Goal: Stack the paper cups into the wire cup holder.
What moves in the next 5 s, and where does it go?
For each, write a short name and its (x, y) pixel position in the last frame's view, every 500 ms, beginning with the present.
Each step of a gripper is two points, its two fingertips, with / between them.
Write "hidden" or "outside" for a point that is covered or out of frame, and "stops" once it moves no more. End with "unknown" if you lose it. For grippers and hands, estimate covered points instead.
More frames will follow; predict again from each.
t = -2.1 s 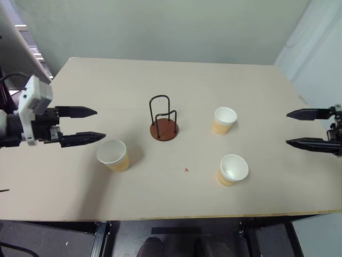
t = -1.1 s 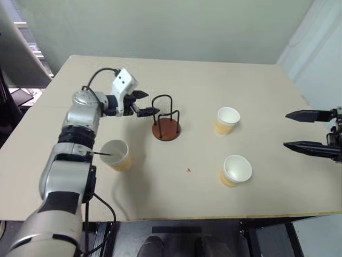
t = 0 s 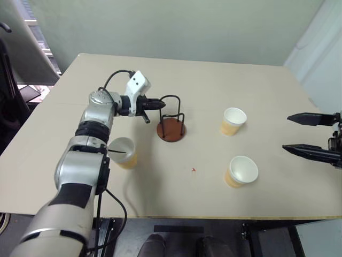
black wire cup holder with wooden base: (172, 120) (181, 140) (187, 161) (191, 175) (189, 176) (189, 176) (186, 176) stops
tan and white paper cup: (241, 172) (241, 172) (241, 172) (241, 172) (241, 172) (239, 172) (237, 173) (231, 165) (209, 139) (200, 156) (185, 170)
tan and white paper cup: (233, 122) (233, 122) (233, 123) (232, 123) (232, 123) (230, 122) (228, 121) (225, 120) stops
tan and white paper cup: (123, 153) (124, 153) (125, 154) (125, 154) (125, 154) (122, 154) (118, 155) (115, 156) stops
left gripper: (164, 103)/(166, 105) (176, 118)/(177, 121) (184, 138)/(185, 141) (188, 149)/(190, 155) (178, 143)/(184, 159) (157, 129)/(162, 149) (140, 135)/(144, 157) (127, 140)/(130, 163) (130, 141)/(133, 164) (131, 144)/(134, 167) (131, 144)/(134, 167)
right gripper: (287, 118)/(282, 146) (282, 119)/(279, 148) (277, 120)/(275, 150) (273, 122)/(271, 151) (268, 127)/(268, 158) (251, 152)/(255, 183) (244, 165)/(243, 183) (235, 168)/(230, 176) (219, 141)/(213, 153) (207, 158)/(206, 171) (201, 140)/(210, 164)

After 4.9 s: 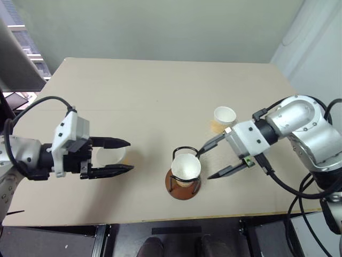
tan and white paper cup: (223, 120) (223, 120) (221, 118) (221, 114) (210, 121) (193, 138) (189, 149) (188, 157) (185, 161) (182, 167) (181, 169)
left gripper: (131, 144)/(134, 167) (132, 145)/(135, 168) (132, 146)/(136, 169) (131, 145)/(135, 169) (119, 134)/(124, 159) (106, 121)/(112, 146) (110, 129)/(118, 152) (119, 139)/(128, 162) (119, 140)/(128, 161) (117, 143)/(127, 162) (114, 154)/(119, 174)
right gripper: (196, 156)/(207, 178) (216, 111)/(219, 135) (223, 113)/(221, 131) (225, 114)/(219, 125) (221, 121)/(212, 134) (206, 137)/(198, 152) (200, 148)/(194, 163) (196, 157)/(191, 171) (214, 143)/(211, 163) (235, 125)/(235, 152) (251, 108)/(253, 147)

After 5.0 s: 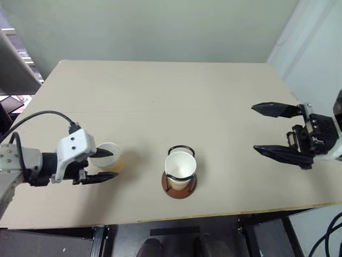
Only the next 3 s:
tan and white paper cup: (109, 158) (109, 158) (108, 160) (143, 127) (182, 141) (181, 149) (186, 163)
left gripper: (114, 154)/(119, 174) (114, 158)/(118, 178) (112, 161)/(118, 168) (138, 128)/(150, 139) (177, 143)/(183, 157) (177, 154)/(181, 166) (188, 155)/(175, 177)
right gripper: (251, 108)/(253, 147) (250, 108)/(250, 146) (249, 117)/(252, 156) (251, 116)/(257, 157) (250, 119)/(253, 157) (248, 123)/(250, 161) (251, 122)/(251, 159)

